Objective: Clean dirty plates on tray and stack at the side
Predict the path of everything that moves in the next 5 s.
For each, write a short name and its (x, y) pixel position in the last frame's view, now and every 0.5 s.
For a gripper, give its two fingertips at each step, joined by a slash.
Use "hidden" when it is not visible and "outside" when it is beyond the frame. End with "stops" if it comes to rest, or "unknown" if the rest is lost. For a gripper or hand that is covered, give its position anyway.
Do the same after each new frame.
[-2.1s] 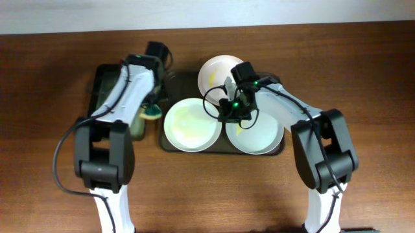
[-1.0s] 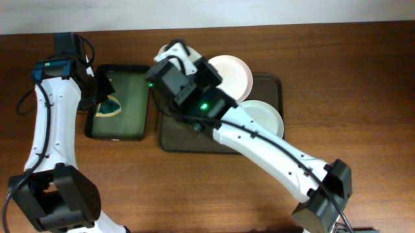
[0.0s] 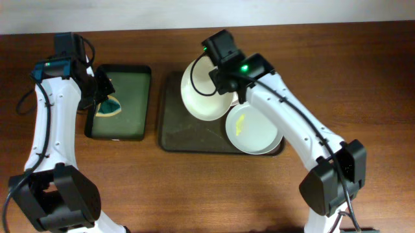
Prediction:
green and yellow sponge: (108, 103) (108, 102) (108, 102) (108, 102) (109, 103) (111, 104) (111, 104) (117, 98) (145, 97) (158, 101) (177, 112)
cream plate: (207, 88) (290, 74) (324, 82) (321, 88) stops
pale pink plate: (225, 80) (225, 80) (225, 80) (225, 80) (225, 80) (225, 80) (209, 82) (190, 113) (189, 116) stops
robot's left gripper: (104, 97)/(104, 97) (104, 97)/(104, 97) (104, 96)/(104, 96) (104, 96)/(104, 96) (106, 100)/(106, 100) (106, 99)/(107, 98) (106, 98)/(106, 98) (116, 94)/(116, 94) (150, 93)/(151, 93) (156, 96)/(156, 96) (180, 105)/(180, 105)
robot's right gripper: (230, 73)/(230, 73) (317, 65)/(317, 66) (350, 93)/(351, 94) (311, 75)/(328, 87) (246, 79)/(263, 83) (243, 87)/(252, 91) (234, 87)/(235, 87) (217, 111)/(217, 111) (214, 112)/(220, 112) (212, 115)/(214, 115) (214, 114)/(214, 114)

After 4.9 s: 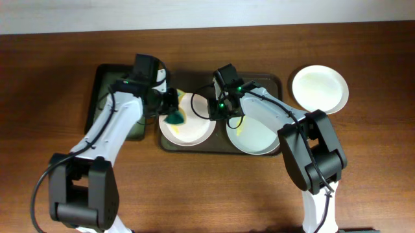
green and yellow sponge: (175, 112) (183, 115) (183, 119) (185, 117) (186, 110) (189, 114) (176, 116) (179, 113) (189, 120) (170, 125) (152, 94)
robot's left gripper: (175, 107)/(175, 107) (181, 109)/(181, 109) (186, 115)/(186, 115) (168, 114)/(168, 114) (182, 99)/(182, 99) (194, 112)/(194, 112) (166, 119)/(166, 119) (174, 102)/(174, 102) (189, 118)/(189, 118) (164, 121)/(164, 121) (148, 87)/(148, 87)

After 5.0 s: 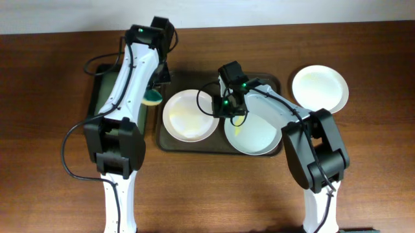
green and yellow sponge: (152, 94) (121, 92) (109, 93) (109, 93) (109, 93) (109, 93) (110, 93) (113, 93) (115, 97) (118, 102) (120, 103)
pale pink plate: (191, 115) (190, 75) (193, 66) (218, 48) (280, 55) (316, 83) (320, 88) stops
pale blue plate: (254, 127) (254, 127) (254, 127) (254, 127) (254, 127) (254, 127) (254, 127) (254, 127) (247, 124) (239, 119) (235, 117)
robot's left gripper: (148, 87)/(148, 87) (116, 85)/(116, 85) (106, 87)/(106, 87) (106, 87)/(106, 87) (106, 88)/(106, 87) (106, 87)/(106, 87) (107, 88)/(107, 88) (109, 86)/(109, 86) (115, 98)/(116, 98) stops
robot's right gripper: (218, 112)/(218, 112) (228, 61)/(228, 61) (196, 56)/(196, 56) (223, 66)/(223, 66) (322, 60)/(322, 61) (340, 98)/(348, 105) (289, 99)/(315, 111) (263, 126)/(293, 136) (263, 139)/(281, 146) (263, 132)/(270, 135) (259, 122)/(269, 125)

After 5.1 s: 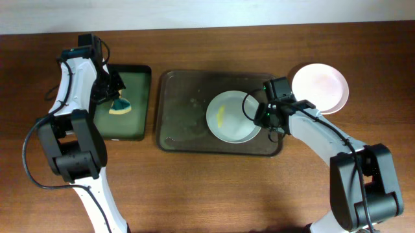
green and yellow sponge: (120, 103) (123, 101) (147, 82) (202, 111) (209, 122) (217, 123) (193, 118) (206, 106) (217, 113) (198, 115) (166, 91)
pale blue plate: (235, 116) (230, 113) (217, 120) (217, 119) (217, 118) (218, 118) (211, 117) (217, 117) (219, 117) (214, 117) (219, 116)
robot's left gripper: (118, 98)/(118, 98) (121, 97)/(121, 97) (144, 78)/(144, 78) (203, 107)/(203, 107) (215, 116)/(215, 116) (217, 118)/(217, 118) (187, 115)/(187, 115) (206, 101)/(206, 101) (218, 108)/(218, 108) (192, 108)/(192, 108) (157, 81)/(157, 81)
robot's right gripper: (259, 118)/(270, 121) (256, 119)/(256, 119) (244, 120)/(244, 120) (243, 120)/(243, 120) (244, 120)/(244, 120) (244, 121)/(244, 121) (239, 120)/(239, 120) (244, 119)/(244, 119) (245, 120)/(245, 120) (242, 120)/(242, 120) (246, 112)/(246, 112)

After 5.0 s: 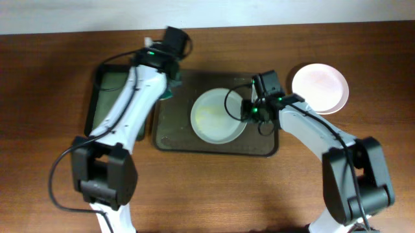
green and yellow sponge: (166, 91) (118, 100) (118, 106) (119, 107) (119, 106) (119, 105) (124, 106) (121, 111) (117, 108) stops
pale blue plate: (219, 116) (201, 89) (202, 85) (225, 98) (285, 70) (318, 86) stops
robot's left gripper: (157, 81)/(157, 81) (110, 97)/(110, 97) (113, 100)/(113, 100) (113, 101)/(114, 101) (114, 101)/(114, 101) (113, 99)/(113, 99) (118, 98)/(118, 98) (110, 112)/(133, 96) (82, 102)/(113, 82) (83, 106)/(114, 86) (83, 106)/(114, 86)
robot's right gripper: (246, 112)/(246, 112) (218, 71)/(219, 71) (208, 65)/(209, 65) (238, 83)/(238, 83) (333, 77)/(333, 77) (347, 90)/(361, 99) (299, 76)/(321, 89) (278, 73)/(306, 79) (292, 124)/(327, 125) (294, 147)/(329, 146) (294, 155)/(329, 154)

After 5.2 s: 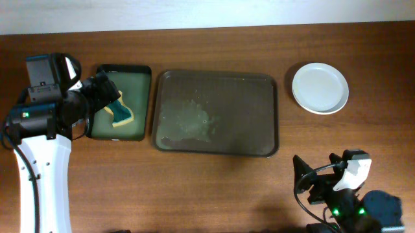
robot's left gripper: (83, 106)/(114, 86) (83, 106)/(114, 86) (83, 106)/(114, 86) (83, 106)/(114, 86) (83, 108)/(114, 88) (99, 154)/(130, 137) (106, 156)/(135, 144) (104, 146)/(136, 141) (102, 148)/(138, 146) (101, 148)/(137, 147) (99, 150)/(135, 146)
robot's right gripper: (295, 156)/(329, 154) (287, 139)/(318, 133) (284, 144)/(317, 138) stops

